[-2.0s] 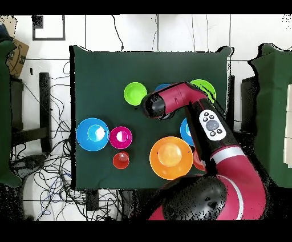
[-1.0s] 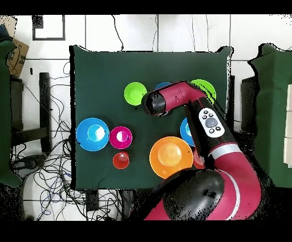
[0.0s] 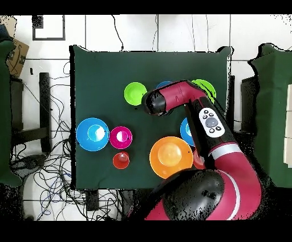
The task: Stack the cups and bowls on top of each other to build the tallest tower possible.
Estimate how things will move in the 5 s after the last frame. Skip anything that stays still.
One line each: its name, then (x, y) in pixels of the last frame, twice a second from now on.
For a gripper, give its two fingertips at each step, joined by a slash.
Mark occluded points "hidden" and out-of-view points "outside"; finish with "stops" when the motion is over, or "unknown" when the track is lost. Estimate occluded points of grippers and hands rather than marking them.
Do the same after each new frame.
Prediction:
translucent blue cup: (167, 93) (167, 93) (167, 95) (167, 97) (166, 97) (165, 97) (160, 98) (150, 99) (143, 98) (139, 100) (138, 99)
gripper: (159, 101)/(159, 101) (159, 100)/(159, 100) (160, 104)/(160, 104) (161, 107)/(161, 107) (160, 107)/(160, 107) (159, 107)/(159, 107) (154, 108)/(154, 108) (144, 109)/(144, 109) (138, 108)/(138, 108) (133, 110)/(133, 110) (132, 109)/(132, 109)

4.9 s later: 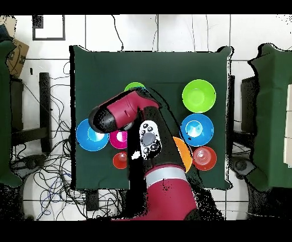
translucent blue cup: (138, 100) (138, 95) (136, 92) (132, 91) (135, 95) (139, 97) (140, 97) (140, 93) (140, 88) (140, 89) (141, 90)
gripper: (132, 109)/(132, 109) (134, 104)/(134, 104) (127, 98)/(127, 98) (122, 97)/(122, 97) (126, 101)/(126, 101) (131, 105)/(131, 105) (132, 104)/(132, 104) (132, 98)/(132, 98) (131, 93)/(131, 93) (132, 96)/(132, 96) (133, 97)/(133, 97)

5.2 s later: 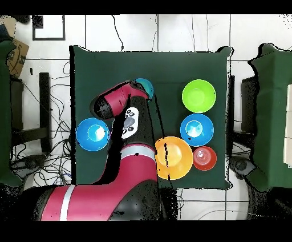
gripper: (133, 97)/(133, 97) (131, 98)/(137, 94) (131, 98)/(137, 94) (131, 98)/(138, 94) (135, 96)/(142, 92) (139, 90)/(147, 86) (137, 90)/(145, 86) (135, 92)/(143, 89) (132, 94)/(140, 90) (128, 95)/(136, 92) (123, 100)/(132, 97)

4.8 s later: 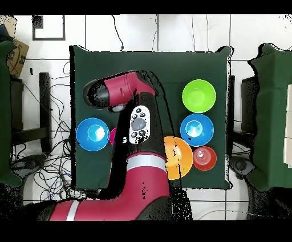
gripper: (126, 97)/(134, 93) (122, 101)/(131, 98) (133, 99)/(143, 97) (149, 101)/(159, 99) (160, 103)/(170, 102) (164, 102)/(174, 100) (166, 97)/(175, 95) (167, 95)/(177, 93) (166, 99)/(176, 98) (162, 107)/(171, 105) (161, 114)/(169, 112)

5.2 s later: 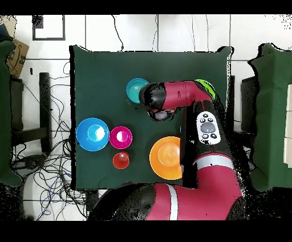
gripper: (160, 114)/(169, 112) (160, 114)/(169, 112) (163, 109)/(172, 107) (166, 94)/(175, 91) (164, 89)/(172, 86) (157, 90)/(165, 87) (162, 93)/(170, 90) (167, 93)/(176, 90) (169, 93)/(178, 90) (177, 95)/(186, 92) (189, 97)/(197, 95)

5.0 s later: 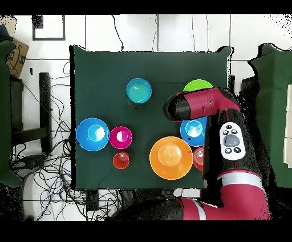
large green bowl: (199, 96) (199, 96) (199, 96) (197, 96) (197, 96) (196, 96) (195, 96) (194, 92) (194, 92) (193, 96) (185, 95)
gripper: (189, 97)/(198, 95) (183, 101)/(192, 98) (176, 102)/(184, 100) (172, 102)/(180, 99) (174, 103)/(182, 100) (173, 103)/(181, 100) (173, 104)/(180, 100) (180, 99)/(180, 99) (181, 99)/(181, 99) (178, 102)/(178, 102) (172, 102)/(172, 102)

